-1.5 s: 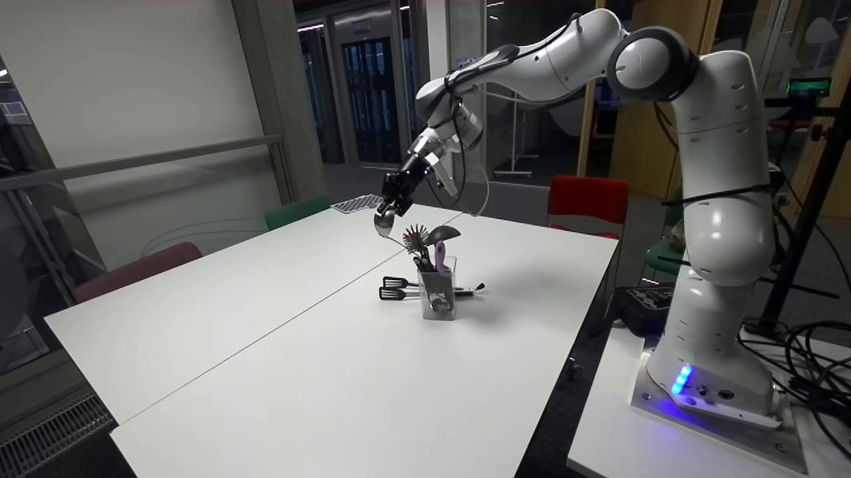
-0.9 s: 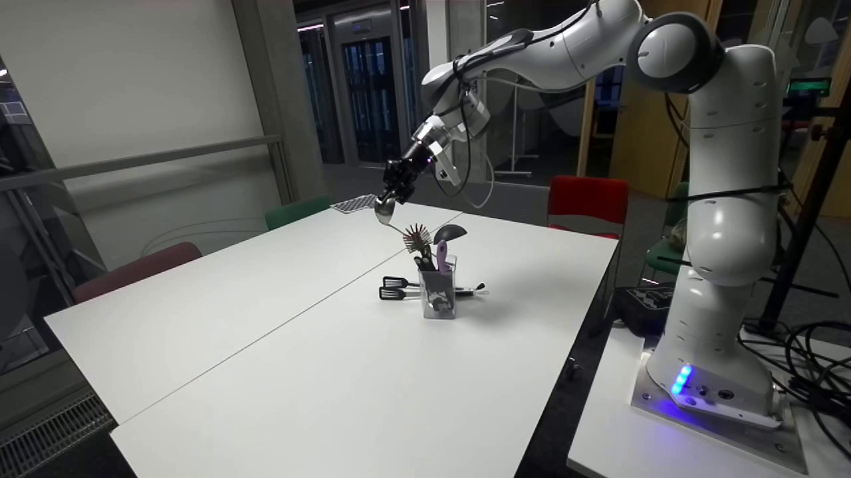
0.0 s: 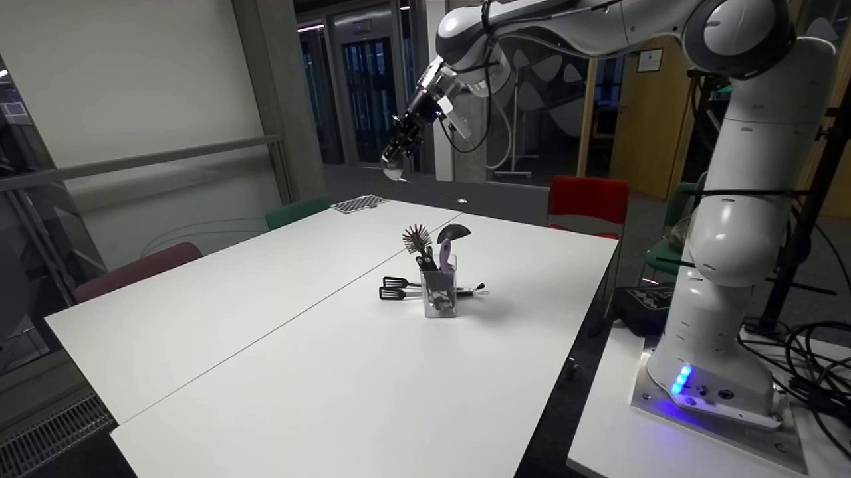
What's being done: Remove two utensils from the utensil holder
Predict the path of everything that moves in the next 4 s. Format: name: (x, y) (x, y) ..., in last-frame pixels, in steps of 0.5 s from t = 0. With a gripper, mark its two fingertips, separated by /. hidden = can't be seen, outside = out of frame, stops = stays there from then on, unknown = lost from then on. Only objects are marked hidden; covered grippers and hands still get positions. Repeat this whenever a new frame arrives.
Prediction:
metal ladle: (423, 182) (459, 210) (495, 238) (495, 249) (497, 260) (496, 268) (477, 268) (467, 266) (467, 266)
gripper: (388, 162)/(386, 161) (425, 182)/(423, 182) (450, 222)/(448, 221) (450, 235)/(449, 235) (450, 248)/(449, 248) (453, 256)/(452, 256) (451, 249)/(442, 247) (452, 239)/(429, 235) (430, 212)/(403, 206)

